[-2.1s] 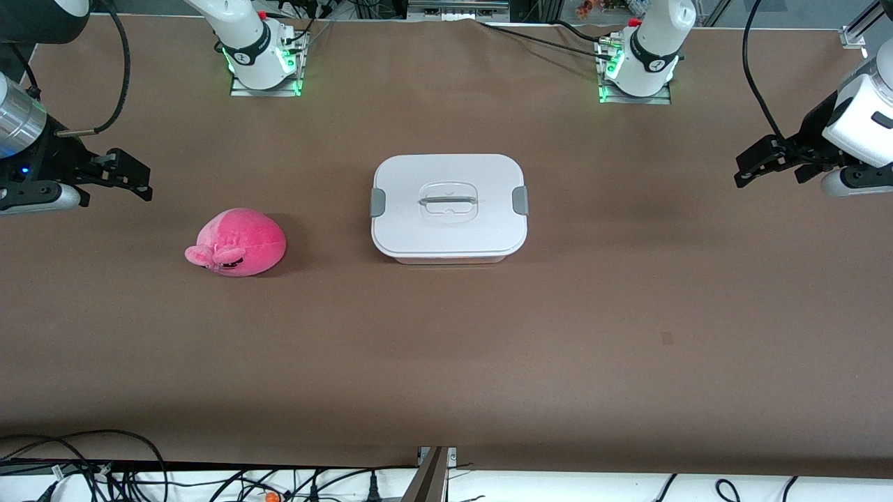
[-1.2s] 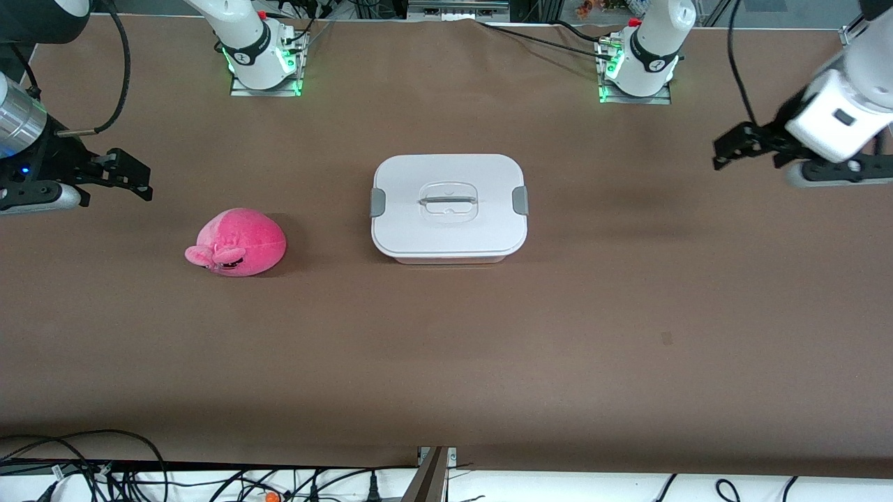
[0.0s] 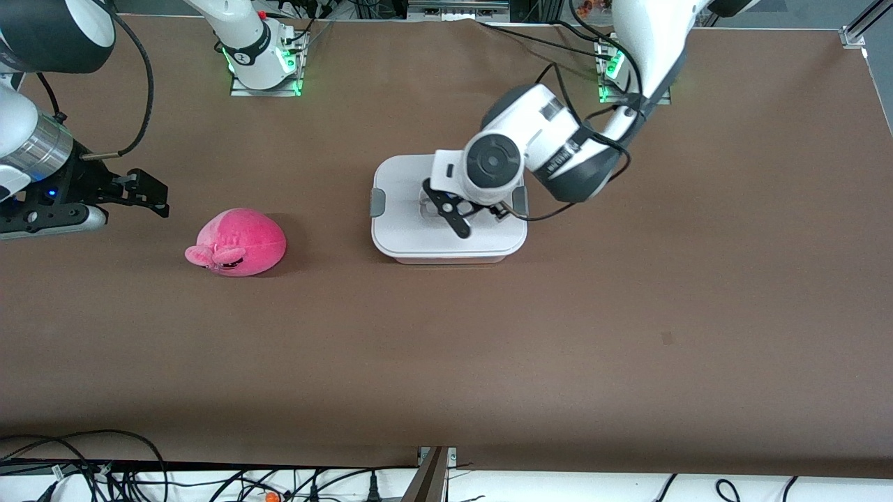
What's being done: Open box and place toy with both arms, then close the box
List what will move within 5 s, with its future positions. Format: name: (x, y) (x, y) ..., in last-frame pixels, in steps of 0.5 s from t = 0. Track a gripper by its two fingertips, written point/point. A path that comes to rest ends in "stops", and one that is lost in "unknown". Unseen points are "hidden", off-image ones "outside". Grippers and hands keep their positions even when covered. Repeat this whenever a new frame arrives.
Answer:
white box lid with handle: (448, 205) (448, 205) (447, 203) (447, 193) (511, 175) (593, 195) (641, 208) (652, 209) stops
pink plush toy: (239, 243) (239, 243) (239, 243) (239, 243) (240, 244) (242, 245) (248, 241) (305, 218) (361, 203) (409, 195) (420, 207)
robot's left gripper: (471, 172)/(497, 205) (444, 174)/(457, 206) (447, 192)/(448, 196) (442, 184)/(443, 186) (494, 158)/(496, 161) (595, 184)/(597, 187) (650, 203)/(651, 206) stops
robot's right gripper: (108, 218)/(164, 212) (143, 236)/(193, 230) (175, 238)/(220, 233) (201, 242)/(241, 237) (209, 244)/(246, 240) (222, 246)/(234, 244) (224, 244)/(226, 243) (285, 219)/(287, 217) (380, 172)/(381, 169) (420, 174)/(421, 172) (427, 192)/(428, 190)

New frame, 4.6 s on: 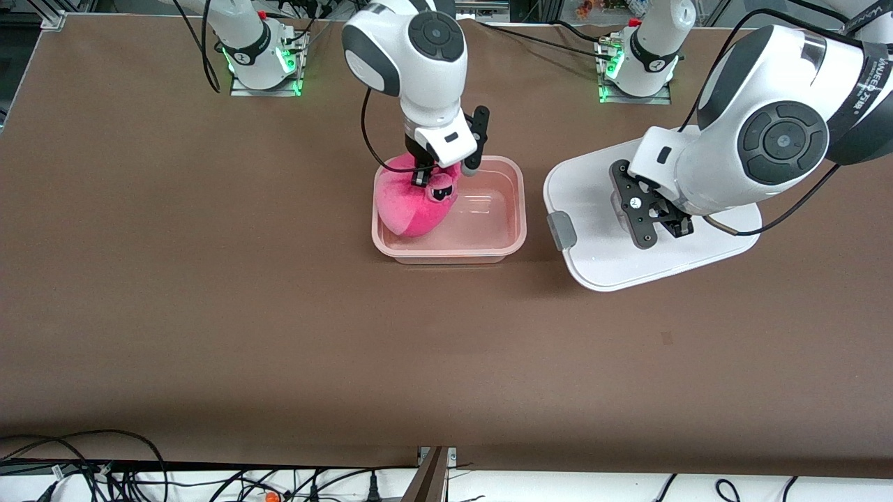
white box lid with handle: (652, 209) (652, 209) (652, 209) (652, 209) (649, 208) (640, 207) (548, 191) (481, 192) (445, 202) stops
pink plush toy: (417, 197) (421, 211) (431, 220) (435, 219) (437, 219) (438, 218) (438, 218) hidden hidden hidden hidden
robot's left gripper: (652, 202)/(653, 206) (652, 202)/(653, 206) (651, 202)/(653, 206) (651, 202)/(653, 206) (650, 202)/(651, 205) (642, 200)/(643, 203) (551, 188)/(551, 191) (456, 179)/(456, 182) (443, 193)/(443, 196) stops
robot's right gripper: (423, 181)/(423, 178) (428, 196)/(429, 194) (438, 215)/(440, 206) (443, 228)/(459, 197) (446, 225)/(468, 195) (366, 256)/(404, 227) (256, 249)/(300, 221) (187, 218)/(237, 192) (156, 176)/(210, 166) (140, 160)/(197, 154) (122, 161)/(180, 157)

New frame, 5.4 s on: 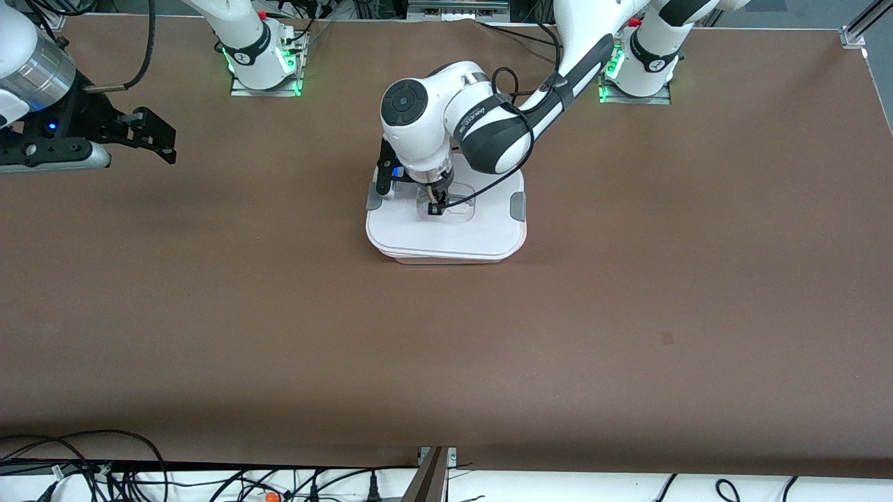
robot's left gripper: (445, 200)/(445, 203) (448, 199)/(448, 202) (453, 201)/(453, 203) (456, 201)/(456, 203) (454, 198)/(455, 200) (452, 199)/(453, 202) (448, 199)/(448, 202) (447, 200)/(447, 202) (447, 202)/(448, 204) (448, 196)/(450, 210) (479, 160)/(492, 201)

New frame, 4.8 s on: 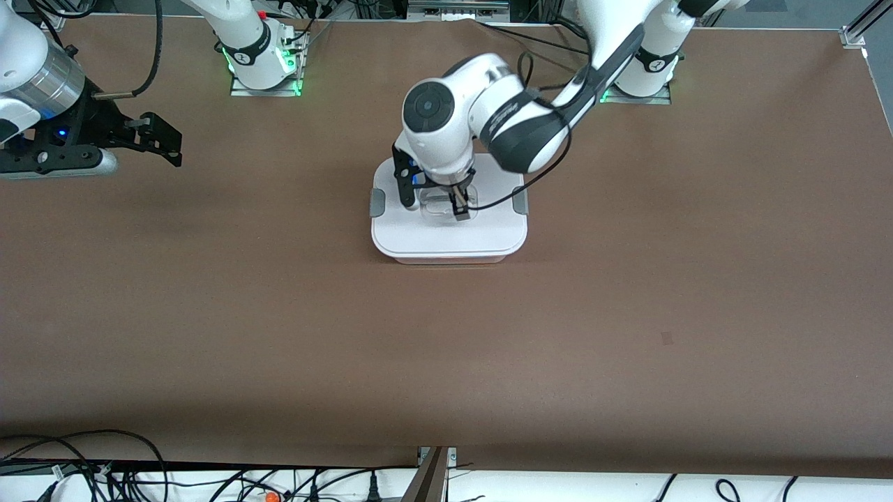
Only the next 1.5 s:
robot's left gripper: (457, 181)/(463, 211) (542, 154)/(568, 196) (657, 163)/(703, 201) (737, 178)/(797, 195)

